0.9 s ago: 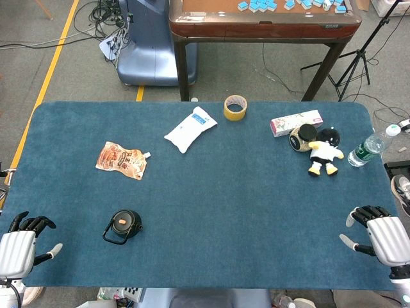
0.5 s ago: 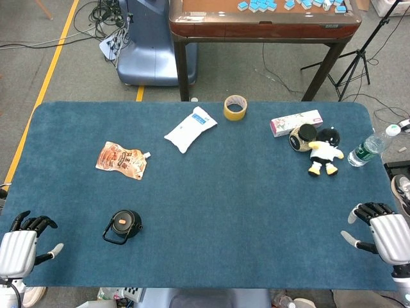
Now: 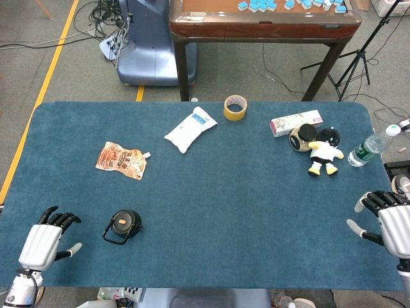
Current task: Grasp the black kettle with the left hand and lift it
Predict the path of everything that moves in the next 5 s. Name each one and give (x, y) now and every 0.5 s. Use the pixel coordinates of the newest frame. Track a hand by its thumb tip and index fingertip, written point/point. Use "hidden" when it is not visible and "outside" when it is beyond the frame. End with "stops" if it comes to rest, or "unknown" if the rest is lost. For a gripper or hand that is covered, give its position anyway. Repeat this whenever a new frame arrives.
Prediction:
black kettle: (125, 225) (125, 225) (126, 225) (127, 217) (129, 210) (129, 209) (129, 210) (129, 210) (129, 211) (129, 213) (129, 215)
left robot hand: (81, 244)/(80, 221) (104, 248)/(109, 220) (116, 244)/(122, 218) (116, 234)/(123, 207) (117, 230)/(124, 203) (114, 239)/(120, 213) (116, 244)/(121, 219) (118, 247)/(125, 222) (120, 248)/(127, 224) (122, 246)/(127, 226) (124, 245)/(127, 227)
right robot hand: (347, 221)/(356, 211) (350, 222)/(359, 213) (354, 226)/(364, 216) (357, 227)/(367, 218) (357, 227)/(367, 218) (358, 229)/(368, 220) (361, 230)/(371, 221) stops

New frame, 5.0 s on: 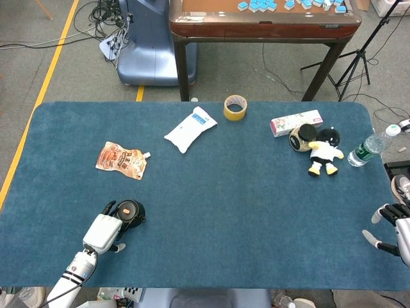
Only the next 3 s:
black kettle: (129, 215) (126, 219) (120, 222) (113, 221) (110, 218) stops
left robot hand: (124, 245)/(127, 227) (133, 237)/(124, 222) (134, 229)/(119, 219) (126, 218)/(111, 216) (118, 211)/(107, 212) (115, 210)/(106, 211) (115, 210)/(105, 211)

